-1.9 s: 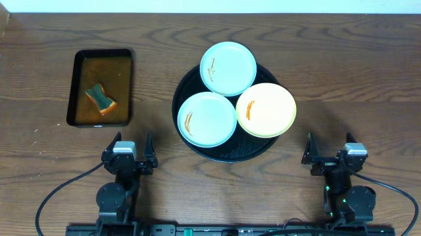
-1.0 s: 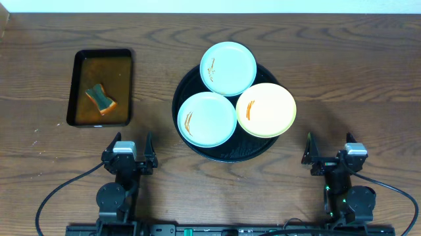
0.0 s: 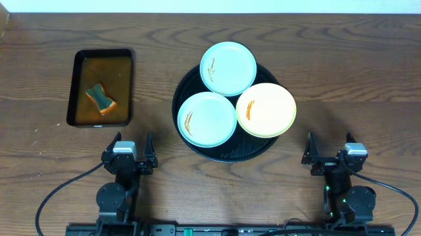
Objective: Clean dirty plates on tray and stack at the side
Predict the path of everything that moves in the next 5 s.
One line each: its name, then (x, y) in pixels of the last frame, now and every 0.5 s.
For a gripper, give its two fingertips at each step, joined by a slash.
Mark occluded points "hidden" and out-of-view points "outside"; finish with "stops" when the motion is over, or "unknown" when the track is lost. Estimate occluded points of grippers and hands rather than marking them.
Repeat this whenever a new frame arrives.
orange and green sponge: (101, 99) (101, 99) (101, 99) (101, 99) (101, 99) (101, 99) (101, 99) (101, 99) (101, 99) (99, 98) (88, 66)
robot's left gripper: (122, 134)/(149, 134) (122, 134)/(149, 134) (122, 134)/(149, 134) (122, 134)/(149, 134) (143, 131)/(168, 138) (125, 130)/(153, 134) (81, 87)/(112, 76) (76, 95)/(94, 79) (94, 106)/(108, 96) (97, 96)/(99, 95) (75, 47)/(77, 46)

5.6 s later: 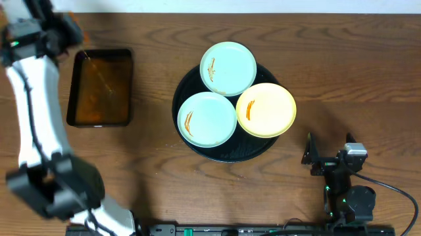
orange and green sponge: (75, 29) (98, 75) (47, 1) (72, 44) (48, 11) (77, 35) (89, 61) (57, 18) (77, 52) (71, 50) (65, 48)
robot's left gripper: (68, 27)/(69, 26) (96, 74)/(97, 74) outside (61, 36)/(63, 36) (60, 30)/(61, 30) outside (89, 68)/(90, 68) (55, 20)/(57, 20) (73, 51)/(75, 51) (79, 68)/(80, 68) (61, 47)/(62, 47)

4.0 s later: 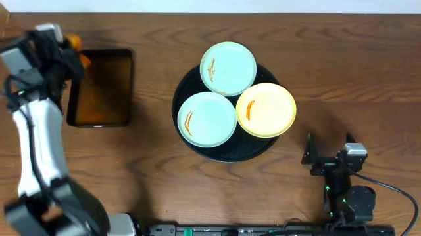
orange and green sponge: (77, 52) (71, 50) (65, 48) (61, 46) (61, 46) (62, 46) (64, 48) (70, 50) (102, 54) (127, 62) (133, 66)
robot's left gripper: (73, 51)/(75, 51) (79, 68)/(80, 68) (61, 47)/(62, 47) (61, 48)/(63, 47) (61, 48)/(63, 47) (62, 48)/(63, 48) (63, 49)/(64, 48) (66, 51)/(67, 50) (90, 54)/(91, 53) (133, 64)/(135, 63) (135, 67)/(136, 67)
robot's right gripper: (310, 133)/(346, 134) (310, 133)/(346, 134) (316, 128)/(353, 129) (286, 119)/(319, 94) (249, 69)/(251, 49) (219, 78)/(244, 74) (218, 99)/(232, 96) (221, 105)/(231, 103) (225, 107)/(229, 106) (224, 109)/(234, 107) (225, 106)/(237, 105)

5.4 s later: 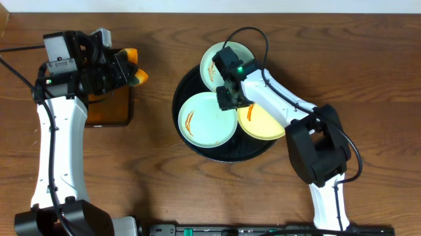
orange and green sponge: (134, 67) (134, 67) (141, 69) (174, 88) (193, 104) (203, 118) (204, 124) (192, 120) (189, 115) (191, 118) (195, 119)
robot's left gripper: (134, 67)/(136, 67) (134, 67)/(136, 67) (141, 69)/(142, 68) (176, 86)/(177, 86) (199, 105)/(200, 104) (201, 115)/(202, 115) (205, 121)/(206, 121) (182, 118)/(183, 117) (188, 113)/(196, 110) (185, 119)/(196, 116) (193, 117)/(195, 117)
robot's right gripper: (225, 104)/(236, 103) (226, 111)/(234, 109) (231, 110)/(231, 110) (230, 111)/(230, 111) (233, 112)/(233, 112) stops

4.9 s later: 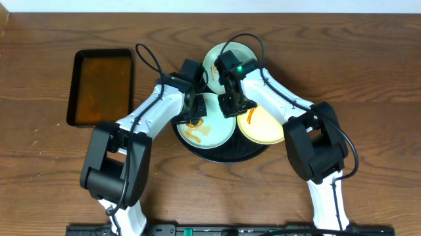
orange and green sponge: (193, 119) (203, 120) (208, 123) (193, 117) (204, 115) (192, 116) (197, 116) (208, 116) (207, 117) (204, 120) (199, 127)
robot's left gripper: (193, 117)/(195, 117) (204, 120)/(205, 120) (205, 122)/(207, 122) (180, 119)/(181, 119) (207, 114)/(209, 113) (185, 115)/(187, 115) (202, 110)/(203, 109) (210, 115)/(211, 115) (183, 118)/(184, 117) (204, 119)/(205, 119) (192, 128)/(193, 128)

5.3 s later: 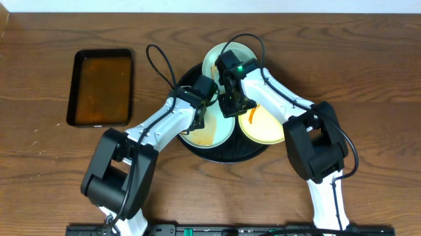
orange and green sponge: (191, 126) (181, 93) (177, 97) (172, 98) stops
light green plate: (206, 121) (203, 118) (217, 91) hidden hidden (232, 78) (258, 77) (301, 75) (343, 73) stops
light green plate: (230, 69) (230, 69) (230, 69) (230, 69) (230, 69) (230, 69) (230, 69) (230, 69) (230, 69) (230, 69) (215, 75)
robot's left gripper: (180, 122)/(181, 122) (180, 102)/(181, 101) (174, 104)/(175, 103) (170, 102)/(171, 101) stops
robot's right gripper: (233, 113)/(233, 113) (229, 107)/(229, 107) (241, 79)/(241, 79) (247, 56)/(247, 56) (240, 51)/(240, 51) (242, 57)/(242, 57) (319, 49)/(319, 49) (355, 68)/(361, 71) (265, 61)/(291, 64) (242, 73)/(264, 76) (241, 78)/(242, 78)

